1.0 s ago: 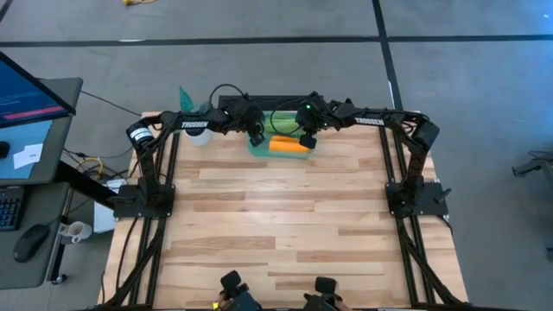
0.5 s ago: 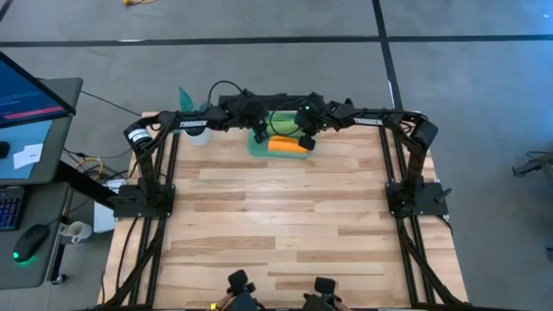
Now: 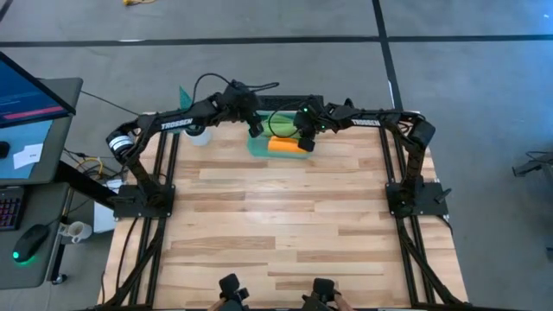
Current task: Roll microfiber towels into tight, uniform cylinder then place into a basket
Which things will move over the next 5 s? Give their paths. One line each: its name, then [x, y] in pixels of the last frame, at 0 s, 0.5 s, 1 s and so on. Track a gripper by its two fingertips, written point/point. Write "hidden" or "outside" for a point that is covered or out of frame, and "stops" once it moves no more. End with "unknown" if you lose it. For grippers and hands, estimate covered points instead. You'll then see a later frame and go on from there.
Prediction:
robot's left gripper: [261, 108]/[264, 116] [261, 116]/[264, 123] [245, 129]/[249, 137] [231, 161]/[233, 169] [220, 180]/[219, 189] [215, 181]/[214, 191] [216, 180]/[215, 190] [216, 174]/[217, 184] stops
robot's right gripper: [299, 132]/[301, 126] [304, 132]/[307, 121] [308, 137]/[312, 126] [316, 151]/[319, 139] [319, 158]/[321, 145] [326, 159]/[328, 146] [329, 165]/[331, 154] [335, 169]/[337, 157] [343, 164]/[346, 153] [341, 169]/[344, 158] [342, 163]/[346, 153]

